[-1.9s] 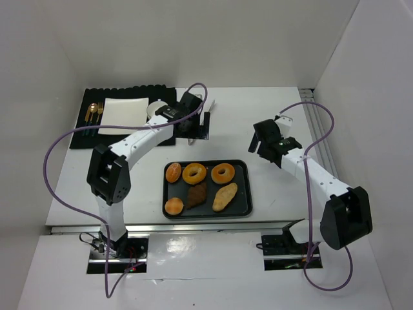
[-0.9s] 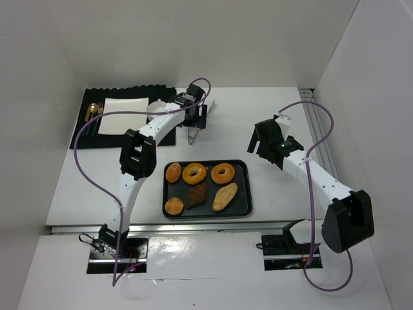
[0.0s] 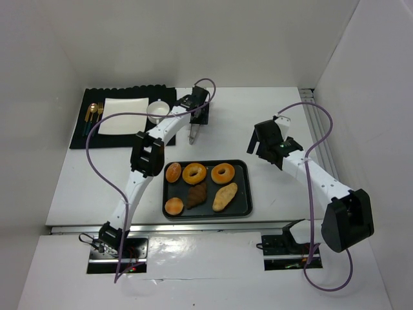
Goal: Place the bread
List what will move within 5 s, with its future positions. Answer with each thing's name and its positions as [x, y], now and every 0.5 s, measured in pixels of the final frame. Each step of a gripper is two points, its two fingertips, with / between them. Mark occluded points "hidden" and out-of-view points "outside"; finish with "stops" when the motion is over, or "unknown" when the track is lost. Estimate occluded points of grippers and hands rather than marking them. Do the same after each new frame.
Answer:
metal tongs: [198, 119] [196, 105] [199, 147] [198, 166] [200, 173] [202, 175] [201, 177] [196, 168] [142, 120] [125, 105] [123, 108]
orange bagel: [223, 173] [223, 173] [223, 173] [223, 173] [223, 173] [223, 173] [222, 171] [217, 164] [154, 110] hidden hidden
robot's left gripper: [192, 122]/[203, 123] [194, 108]/[201, 108] [196, 149]/[203, 152] [194, 170]/[203, 174] [195, 171]/[205, 176] [198, 174]/[207, 179] [198, 177]/[206, 182] [195, 170]/[199, 172] [146, 124]/[151, 124] [119, 105]/[122, 104] [117, 120]/[123, 118]

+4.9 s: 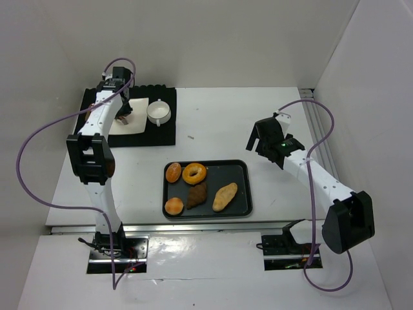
metal tongs: [123, 108] [123, 105] [131, 109] [181, 147] [196, 178] [202, 191] [203, 198] [194, 183] [150, 135] [131, 109] [133, 104]
pale oblong bread: [225, 197] [225, 197] [225, 197] [225, 197] [225, 197] [225, 197] [224, 195] [216, 177] [163, 121] [135, 105] [135, 106]
robot's left gripper: [117, 118]/[122, 116] [118, 118]/[128, 116] [124, 112]/[134, 109] [178, 148]/[187, 150] [197, 178]/[204, 184] [197, 186]/[206, 195] [198, 194]/[207, 204] [196, 189]/[201, 194] [148, 129]/[155, 129] [126, 114]/[131, 112] [129, 111]/[139, 107]
robot's right gripper: [253, 145]/[274, 152] [253, 145]/[274, 153] [253, 144]/[275, 152] [257, 142]/[278, 150] [262, 142]/[284, 150] [263, 140]/[285, 148] [263, 140]/[285, 149] [262, 140]/[284, 149] [261, 140]/[283, 148] [259, 141]/[281, 149] [256, 143]/[278, 150]

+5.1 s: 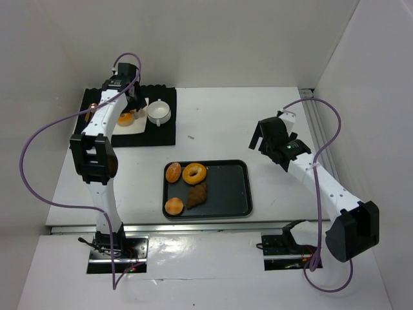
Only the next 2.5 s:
metal tongs: [134, 103] [137, 101] [173, 119] [188, 137] [194, 129] [199, 116]
robot's left gripper: [128, 111]/[141, 107] [131, 105]/[145, 100] [166, 121]/[180, 122] [177, 139]/[191, 142] [190, 119]/[202, 121] [187, 113]/[199, 115]

